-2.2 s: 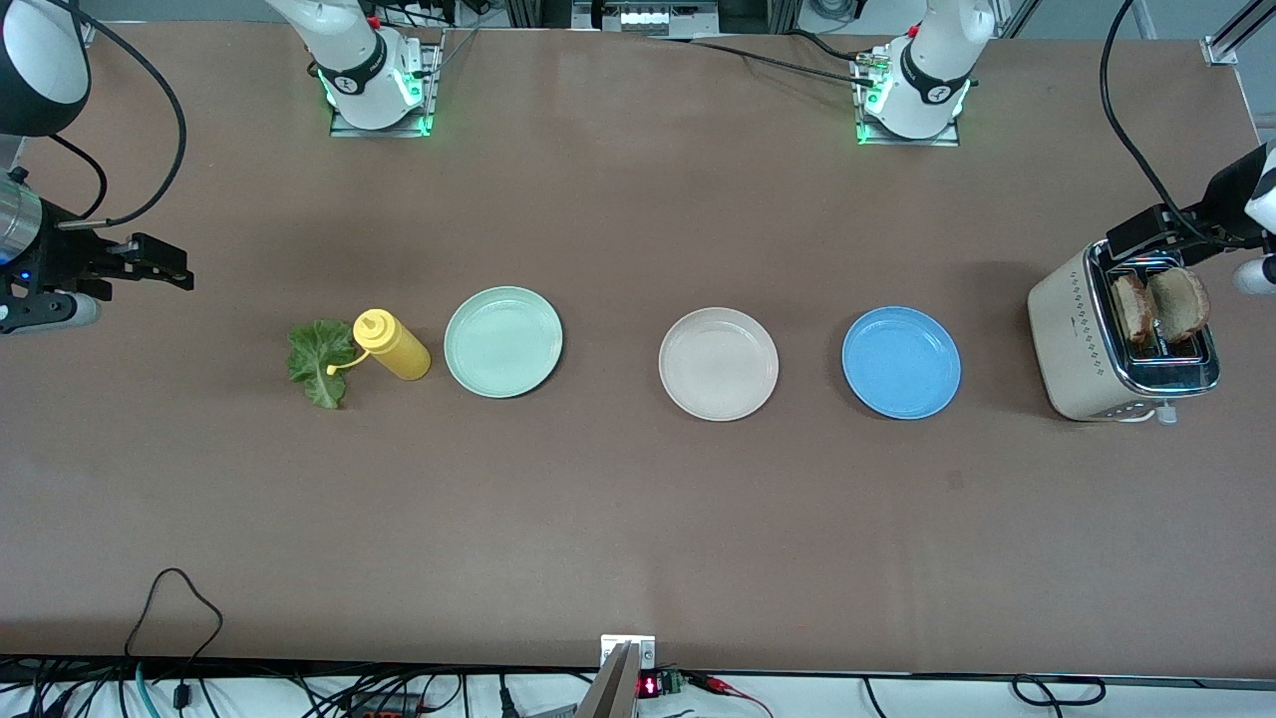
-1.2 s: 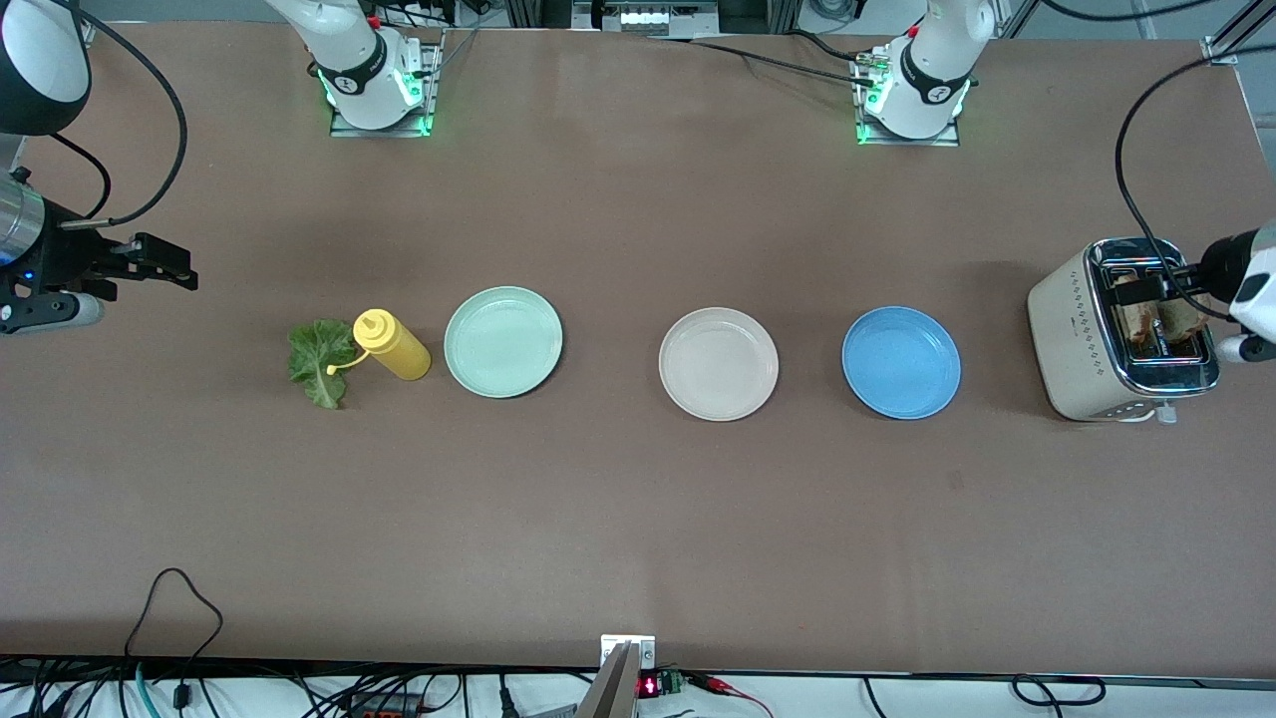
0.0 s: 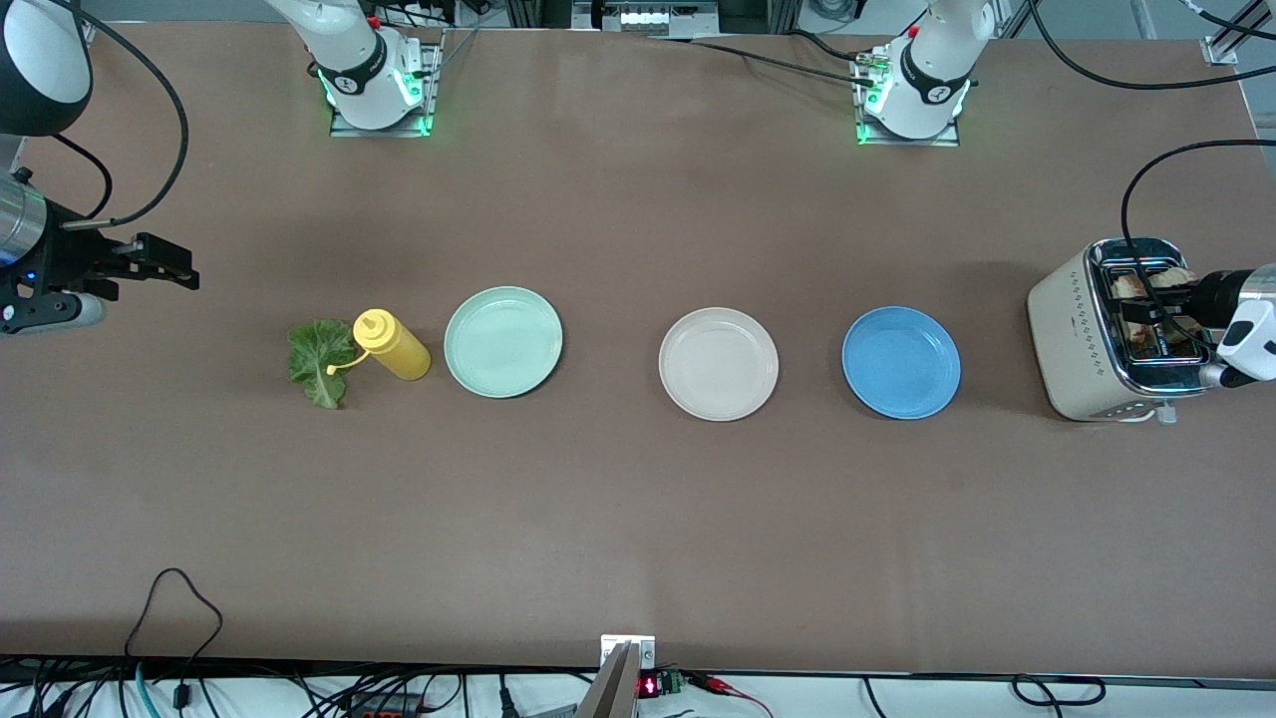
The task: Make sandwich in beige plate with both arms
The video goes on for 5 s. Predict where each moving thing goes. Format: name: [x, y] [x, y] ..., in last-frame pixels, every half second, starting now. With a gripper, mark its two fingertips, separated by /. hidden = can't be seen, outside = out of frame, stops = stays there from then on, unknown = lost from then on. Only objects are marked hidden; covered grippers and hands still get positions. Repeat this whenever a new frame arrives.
bread slice: [1130, 311] [1134, 309] [1166, 286] [1035, 307] [871, 337] [721, 364] [710, 356] [706, 351] [711, 353] [716, 356] [722, 359]
robot's left gripper: [1113, 305]/[1146, 296] [1128, 302]/[1133, 301] [1197, 260]/[1202, 259] [1004, 255]/[1009, 256] [785, 315]/[789, 316] [729, 345]/[733, 345] [717, 335]/[720, 336] [710, 329]/[714, 329] [718, 337]/[729, 337] [750, 367]/[788, 364] [848, 359]/[899, 363]
robot's right gripper: [118, 293]/[192, 283] [118, 293]/[193, 283] [119, 291]/[193, 281] [120, 291]/[194, 281] [121, 290]/[195, 279] [121, 290]/[195, 279] [129, 291]/[202, 281] [166, 306]/[231, 295] [215, 313]/[273, 291] [257, 326]/[294, 280] [298, 330]/[317, 273]

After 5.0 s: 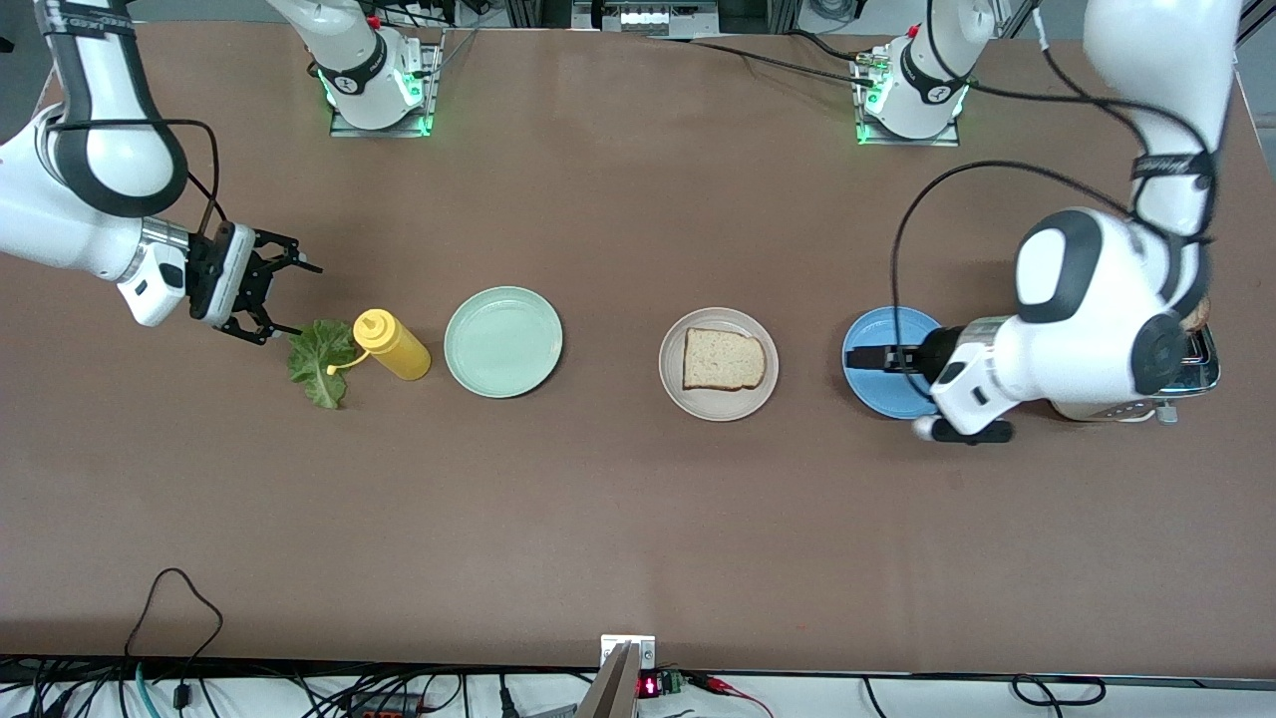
yellow mustard bottle: [393, 343] [393, 343] [393, 343] [393, 343] [393, 343] [393, 344] [405, 347] [450, 340] [495, 333] [536, 320] [572, 300]
robot's left gripper: [844, 359]/[895, 363] [984, 374]/[1052, 376] [1110, 331]/[1189, 324] [1068, 312]/[1145, 308] [1066, 289]/[1142, 285] [1079, 284]/[1158, 281] [1083, 280]/[1162, 276] [1085, 280]/[1164, 276] [1087, 280]/[1166, 276] [1108, 284]/[1185, 277] [1113, 285]/[1185, 277]
robot's right gripper: [297, 330]/[316, 273] [316, 328]/[331, 274] [344, 331]/[356, 279] [367, 340]/[380, 290] [364, 360]/[380, 310] [394, 367]/[406, 320] [403, 376]/[413, 341] [401, 394]/[410, 358] [463, 364]/[479, 327] [513, 332]/[537, 301] [561, 292]/[585, 267]

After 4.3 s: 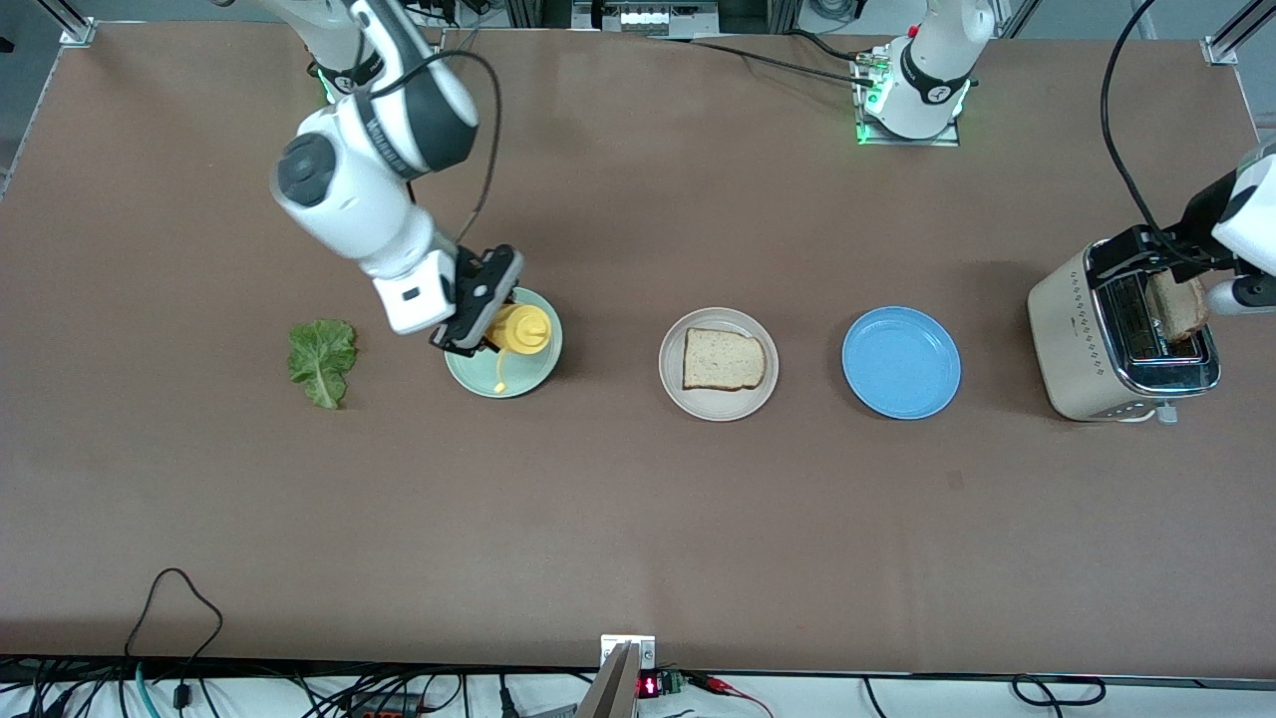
yellow mustard bottle: [518, 329] [555, 310] [591, 290] [608, 284] [607, 290] [568, 294] [480, 295] [430, 286] [355, 282] [365, 299] [382, 317]
robot's left gripper: [1092, 281]/[1170, 277] [1108, 285]/[1184, 277] [1125, 287]/[1195, 277] [1131, 291]/[1197, 279] [1105, 287]/[1178, 280] [1093, 287]/[1170, 281] stops
robot's right gripper: [493, 349]/[513, 315] [537, 304]/[563, 278] [585, 293]/[604, 268] [605, 297]/[618, 274] [613, 297]/[625, 274] [557, 312]/[577, 285] [460, 309]/[483, 275] [376, 305]/[390, 266] [349, 308]/[352, 268] [369, 319]/[369, 281] [401, 338]/[399, 303]

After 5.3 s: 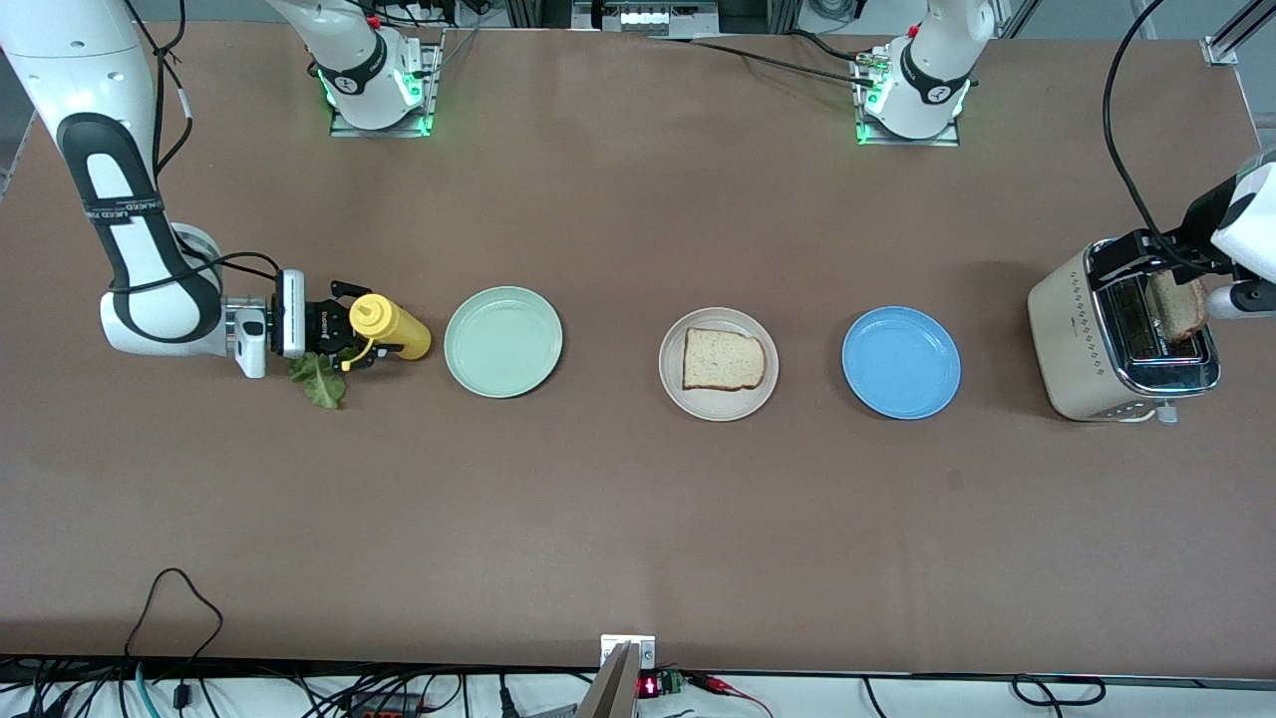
robot's left gripper: [1094, 283]/[1171, 278] [1094, 283]/[1171, 278] [1092, 283]/[1169, 278] [1095, 282]/[1172, 277] [1081, 280]/[1159, 277] [1079, 280]/[1158, 277] [1079, 280]/[1158, 277] [1072, 279]/[1150, 278] stops
robot's right gripper: [402, 344]/[401, 311] [400, 350]/[399, 318] [401, 353]/[400, 323] [397, 363]/[397, 316] [391, 366]/[391, 315] [333, 360]/[337, 308] [286, 370]/[295, 316] [242, 392]/[261, 340] [234, 396]/[281, 369] [257, 395]/[313, 387] [275, 401]/[328, 395]

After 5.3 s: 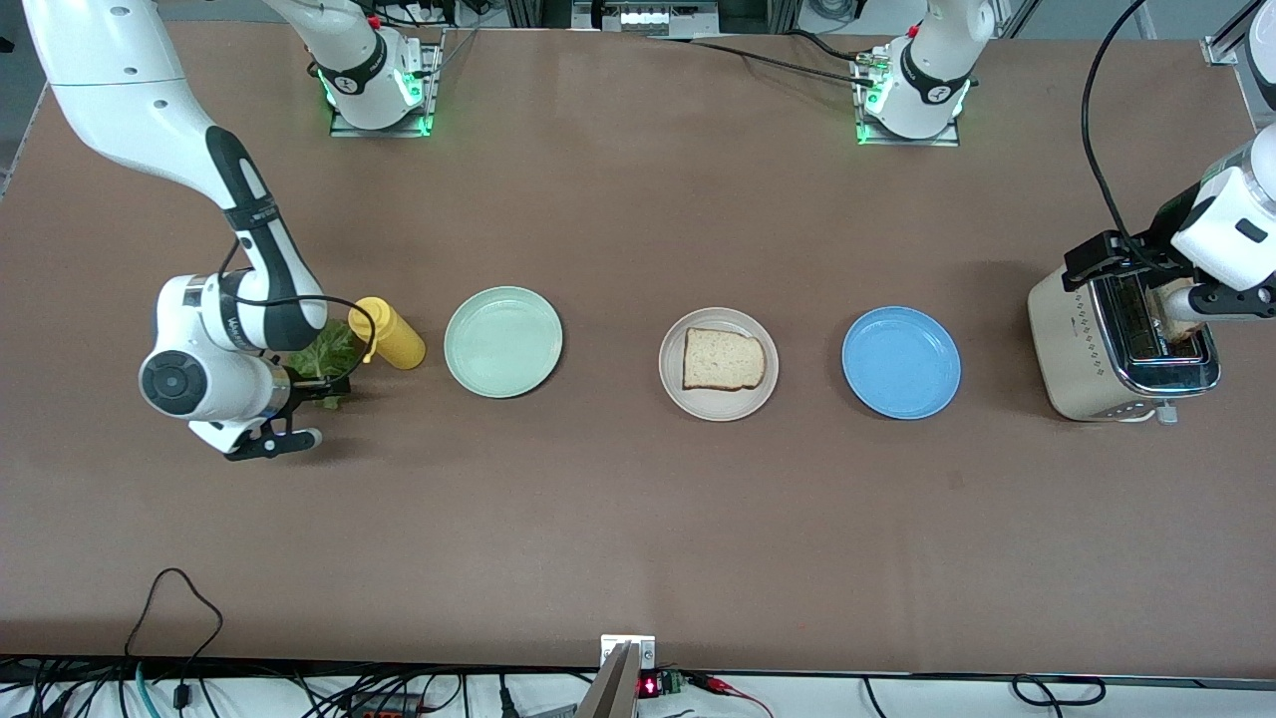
green lettuce leaf: [321, 361] [321, 361] [321, 359] [312, 315] [303, 271] [368, 246] [556, 251] [686, 281] [728, 310] [738, 329] [744, 347]
robot's left gripper: [1067, 284]/[1145, 282] [1067, 284]/[1145, 282] [1067, 284]/[1145, 282] [1066, 284]/[1144, 282] [1056, 283]/[1134, 283] [1059, 296]/[1134, 294] [1159, 330]/[1226, 315] [1214, 320]/[1274, 299] [1198, 315]/[1254, 305] [1172, 300]/[1223, 297] [1163, 302]/[1202, 299]
robot's right gripper: [283, 398]/[336, 390] [302, 392]/[336, 384] [317, 390]/[320, 389] [283, 375]/[285, 375] [231, 298]/[234, 297] [352, 270]/[354, 270] [537, 274]/[539, 275] [653, 300]/[655, 301] [702, 329]/[703, 330] [709, 332]/[711, 334] [706, 354]/[707, 356]

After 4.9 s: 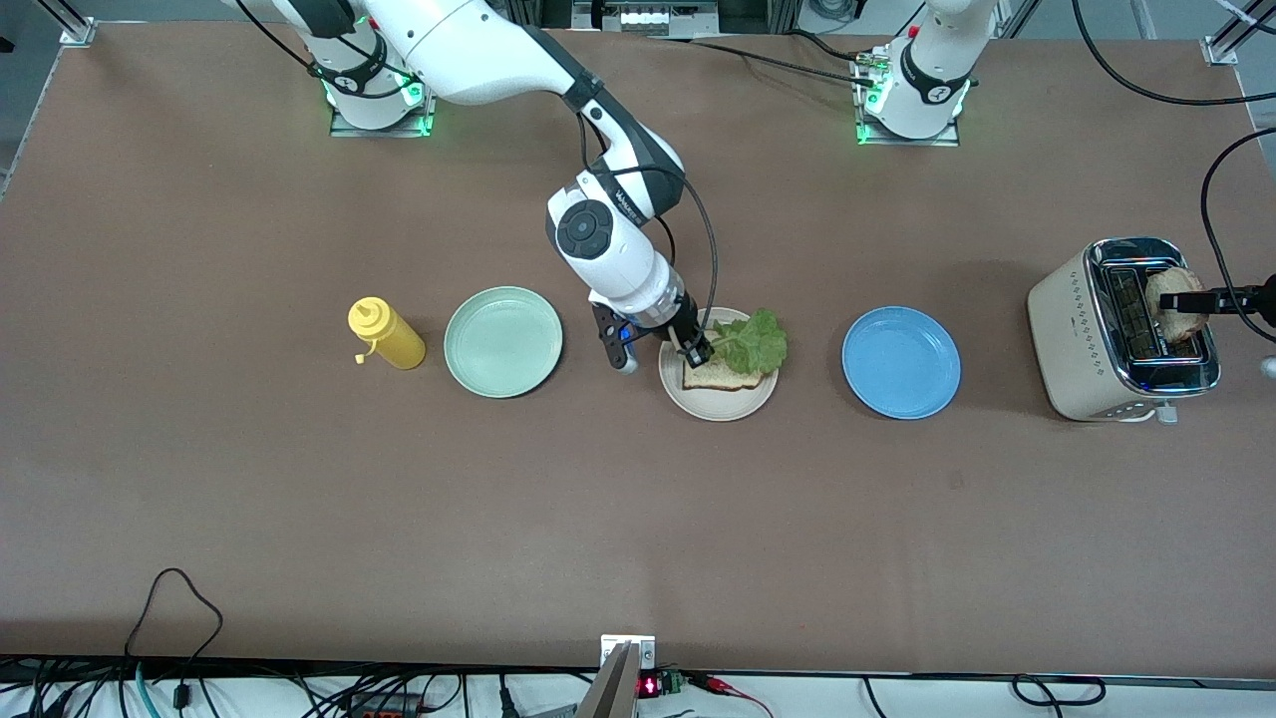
bread slice: [1176, 305] [1176, 305] [1192, 299] [1156, 284] [985, 307] [814, 329] [747, 342] [734, 350] [721, 358] stops
robot's left gripper: [1164, 301]/[1203, 299] [1172, 299]/[1192, 298] [1205, 295]/[1212, 295] [1224, 244]/[1232, 246] [991, 294]/[993, 297] [814, 323]/[816, 325] [751, 324]/[754, 326] [733, 328]/[736, 329] [736, 345]/[740, 348] [754, 368]/[776, 379] [807, 365]/[835, 387]
robot's right gripper: [706, 350]/[707, 352] [704, 360]/[705, 363] [692, 346]/[708, 381] [590, 337]/[631, 376] [438, 348]/[502, 359] [277, 351]/[349, 339] [145, 361]/[223, 343] [149, 329]/[228, 309] [144, 314]/[222, 296] [135, 299]/[214, 282] [137, 286]/[215, 270]

